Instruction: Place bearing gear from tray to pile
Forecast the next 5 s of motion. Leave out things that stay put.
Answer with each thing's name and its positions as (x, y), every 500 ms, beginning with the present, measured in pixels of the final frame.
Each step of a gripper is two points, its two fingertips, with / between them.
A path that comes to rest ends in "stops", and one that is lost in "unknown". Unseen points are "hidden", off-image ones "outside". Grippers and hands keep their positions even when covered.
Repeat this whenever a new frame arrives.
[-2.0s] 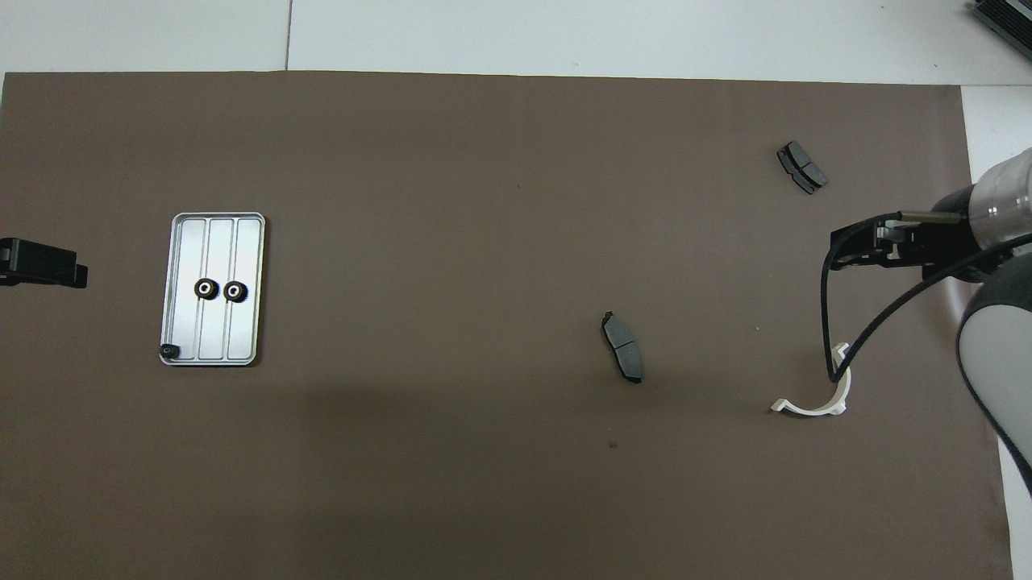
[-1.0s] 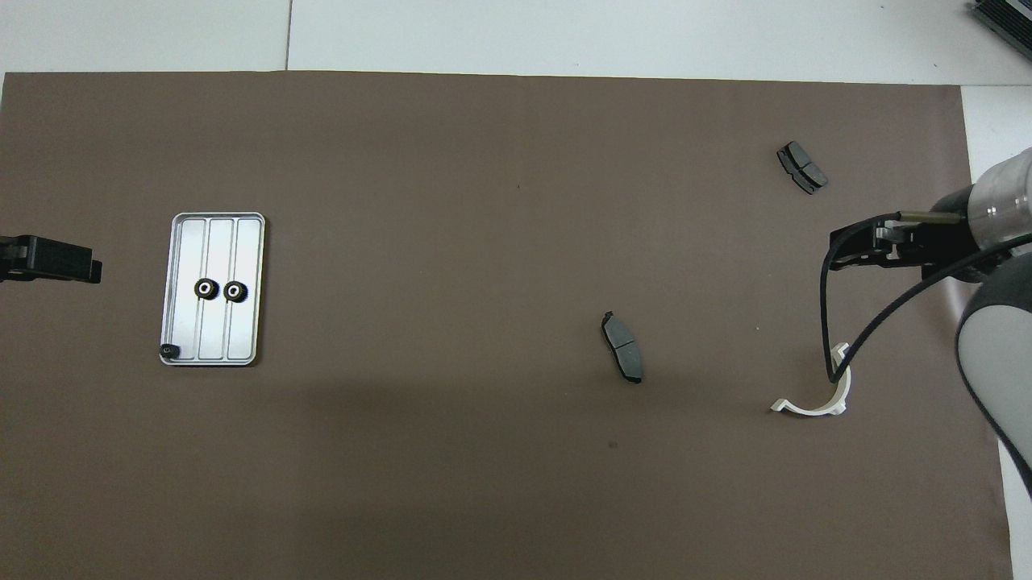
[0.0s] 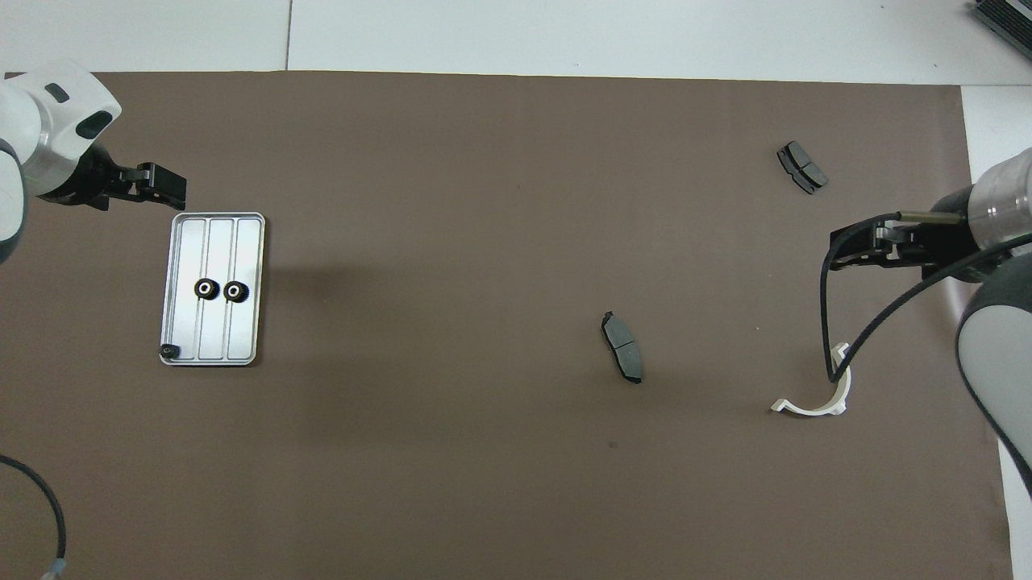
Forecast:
black bearing gear: (206, 288) (206, 288) (206, 288) (206, 288) (206, 288) (204, 288) (208, 259) (356, 261) (439, 297) (475, 312) (476, 313)
robot's left gripper: (176, 200)/(104, 200) (218, 226)/(157, 227) (220, 265)/(163, 267) (216, 273)/(177, 275) (215, 279)/(184, 280) (210, 279)/(189, 280) (209, 253)/(188, 255) (373, 243)/(352, 248) (448, 284)/(427, 288) (483, 297)/(453, 301) (447, 235)/(389, 248)
robot's right gripper: (925, 268)/(838, 260) (925, 268)/(838, 260) (925, 268)/(838, 260) (926, 268)/(839, 259) (927, 268)/(840, 259) (928, 268)/(841, 259) (928, 268)/(841, 259) (928, 268)/(841, 259) (927, 269)/(840, 260) (911, 261)/(825, 253) (819, 246)/(740, 241)

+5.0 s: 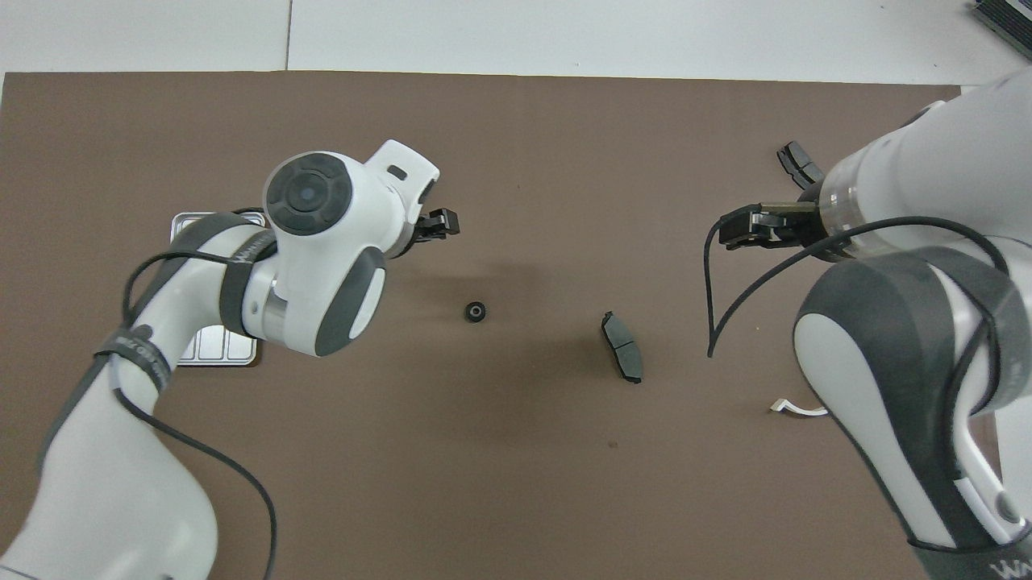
robot's left gripper: (444, 233)/(386, 246) (272, 213)/(205, 223) (172, 233)/(99, 236) (162, 236)/(86, 235) (160, 236)/(84, 235) (162, 236)/(86, 234) (152, 236)/(75, 235) (125, 235)/(41, 234) (127, 232)/(43, 231) (126, 225)/(42, 226) (130, 218)/(47, 222)
robot's right gripper: (817, 245)/(738, 240) (668, 252)/(599, 248) (559, 278)/(497, 276) (507, 284)/(450, 283) (511, 305)/(456, 305) (501, 307)/(457, 308) (497, 306)/(456, 307) (487, 307)/(467, 307) (514, 270)/(492, 269) (644, 232)/(622, 231) (716, 256)/(694, 257)

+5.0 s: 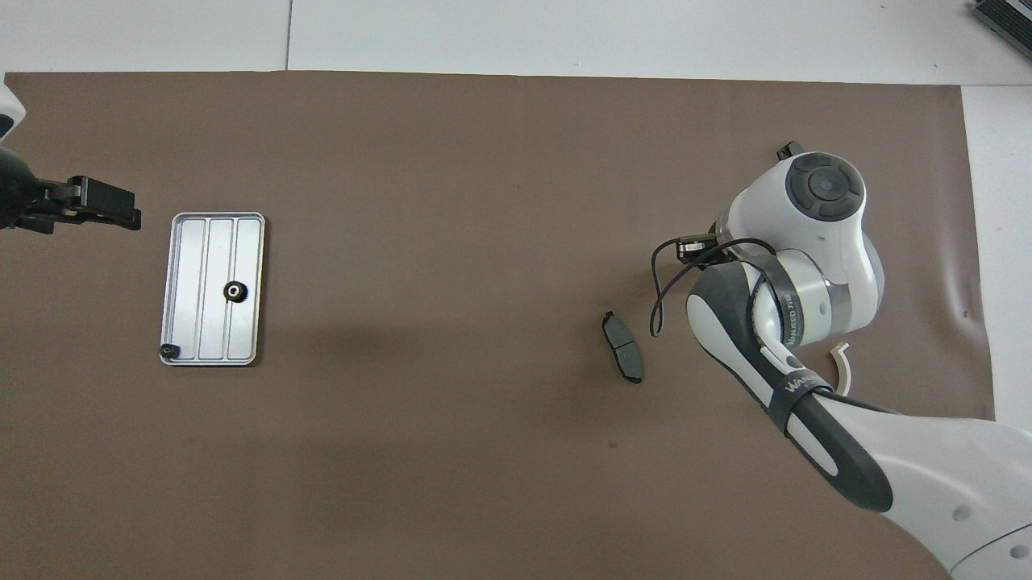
robot's left gripper: (130, 218)/(47, 222) (130, 216)/(46, 220) (129, 215)/(46, 220) (129, 215)/(45, 220) (127, 215)/(44, 220) (126, 215)/(43, 220) (130, 217)/(48, 222) (176, 227)/(104, 232) (219, 262)/(173, 265) (241, 268)/(203, 271) (242, 273)/(206, 277)
robot's right gripper: (717, 257)/(696, 258) (774, 270)/(753, 273) (791, 276)/(767, 279) (818, 260)/(762, 266) (860, 248)/(796, 250) (904, 232)/(831, 233) (942, 215)/(862, 215) (952, 229)/(870, 228) (952, 232)/(869, 229) (943, 241)/(861, 236) (928, 249)/(846, 244)

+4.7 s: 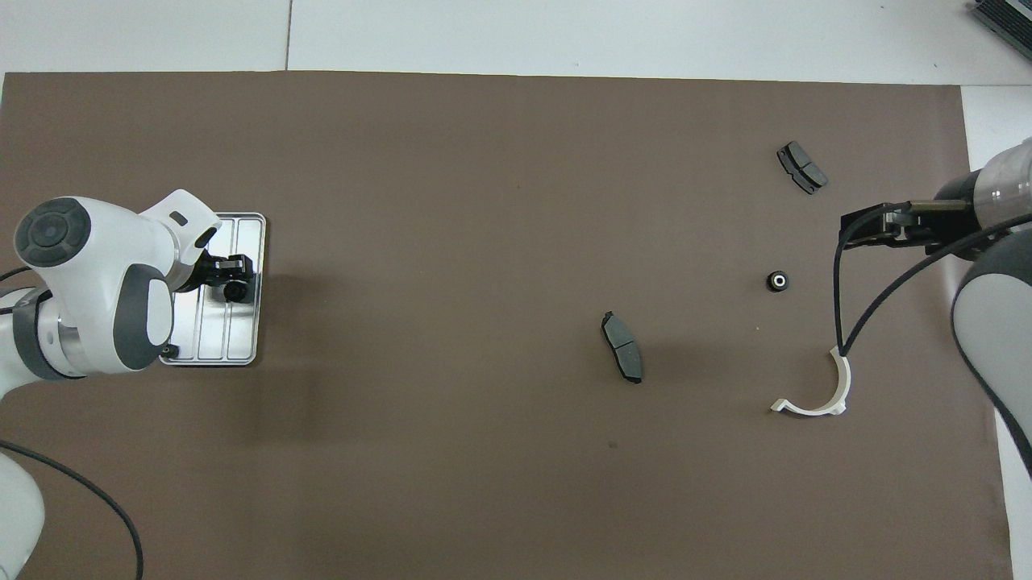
black bearing gear: (235, 292) (235, 292) (236, 292) (237, 293) (240, 289) (261, 258) hidden hidden (497, 327) stops
robot's left gripper: (242, 272)/(205, 275) (243, 276)/(206, 280) (250, 291)/(214, 294) (248, 283)/(215, 286) (243, 284)/(222, 286) (242, 252)/(221, 255) (429, 272)/(408, 278) (502, 316)/(481, 321) (476, 253)/(420, 271) (261, 239)/(197, 250) (212, 297)/(152, 301)
robot's right gripper: (929, 243)/(847, 239) (927, 251)/(845, 247) (920, 255)/(838, 251) (919, 259)/(837, 255) (918, 259)/(837, 256) (917, 259)/(836, 256) (917, 259)/(836, 256) (918, 259)/(837, 255) (911, 254)/(831, 249) (776, 263)/(703, 257) (620, 296)/(556, 290)

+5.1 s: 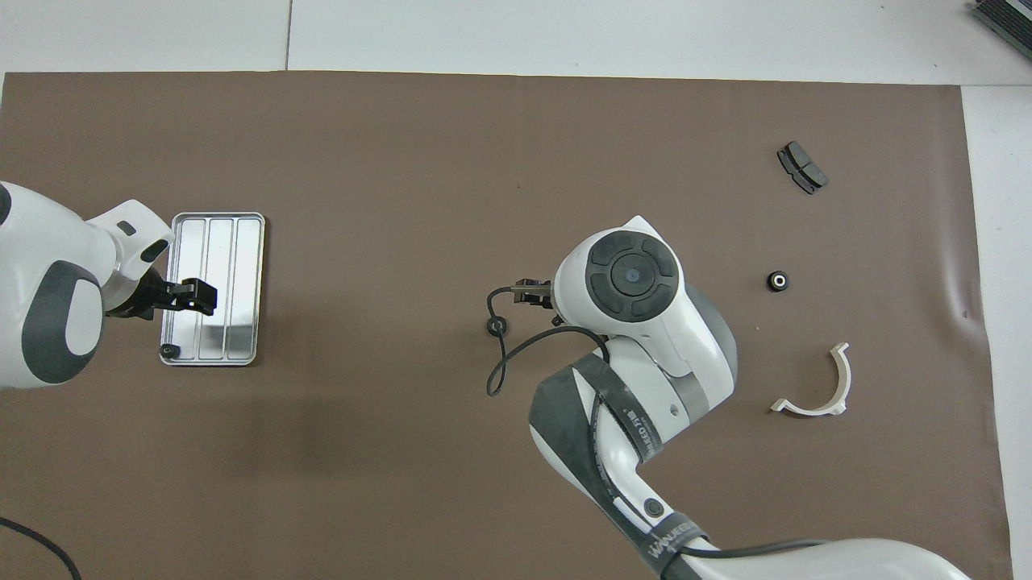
black bearing gear: (497, 327) hidden hidden hidden hidden hidden hidden hidden (697, 335) stops
small black gear: (169, 351) (169, 351) (169, 351) (169, 351) (169, 351) (169, 351) (169, 351) (169, 351) (211, 305) hidden hidden
robot's left gripper: (207, 304)/(151, 309) (186, 321)/(137, 330) (191, 326)/(145, 336) (184, 337)/(142, 345) (183, 342)/(149, 348) (180, 344)/(151, 350) (176, 346)/(156, 349) (173, 345)/(156, 348) (197, 298)/(180, 302) (347, 294)/(331, 297) (460, 319)/(445, 321)
robot's right gripper: (606, 300)/(544, 294) (552, 314)/(493, 312) (523, 317)/(468, 316) (514, 322)/(476, 322) (506, 322)/(484, 322) (537, 294)/(515, 292) (666, 296)/(644, 295) (711, 321)/(689, 322) (727, 328)/(676, 327) (739, 296)/(679, 294) (762, 249)/(697, 243)

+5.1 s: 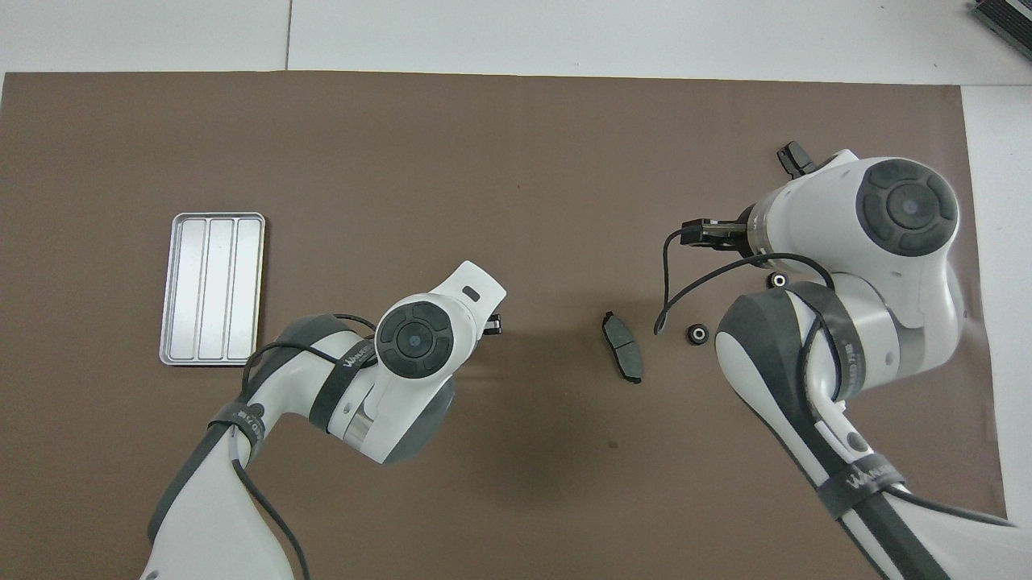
robot's left gripper: (469, 322)/(453, 324) (459, 285)/(403, 295) (303, 245)/(231, 250) (158, 243)/(78, 242) (64, 266)/outside (104, 248)/(16, 249) (117, 246)/(30, 247) (139, 243)/(54, 243) (138, 228)/(52, 234) (140, 228)/(54, 234) (143, 248)/(57, 254)
robot's right gripper: (764, 242)/(698, 236) (774, 226)/(704, 217) (644, 252)/(576, 243) (539, 286)/(477, 275) (498, 305)/(440, 299) (486, 311)/(436, 307) (483, 320)/(447, 317) (474, 318)/(455, 317) (474, 315)/(461, 314) (555, 263)/(541, 262) (675, 239)/(661, 239)

